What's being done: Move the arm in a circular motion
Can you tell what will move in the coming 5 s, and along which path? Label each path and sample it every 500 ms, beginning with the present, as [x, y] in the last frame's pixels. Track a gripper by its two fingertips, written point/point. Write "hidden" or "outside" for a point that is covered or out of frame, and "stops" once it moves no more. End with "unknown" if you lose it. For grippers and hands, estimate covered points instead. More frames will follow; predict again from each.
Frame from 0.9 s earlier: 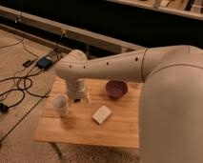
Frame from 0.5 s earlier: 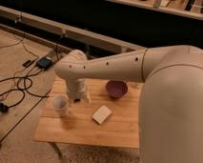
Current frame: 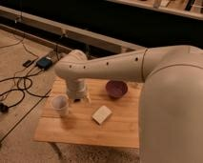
robot's right gripper: [71, 108]/[90, 106] [71, 108]/[90, 106] [71, 108]/[90, 106] [71, 108]/[90, 106] [71, 108]/[91, 106] [85, 104]/[104, 106] [99, 91]/[117, 94] [89, 81]/[106, 82] [71, 86]/[88, 84] [62, 101]/[79, 96] [72, 112]/[91, 109]

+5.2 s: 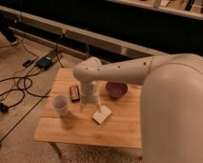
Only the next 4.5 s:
robot's right gripper: [80, 113]/[99, 112] [104, 105]/[123, 110] [106, 88]/[124, 92] [85, 83]/[102, 83] [67, 92]/[84, 89] [66, 106]/[85, 103] [82, 112]/[101, 113] [105, 104]/[124, 109] [109, 92]/[126, 97] [91, 85]/[108, 87]

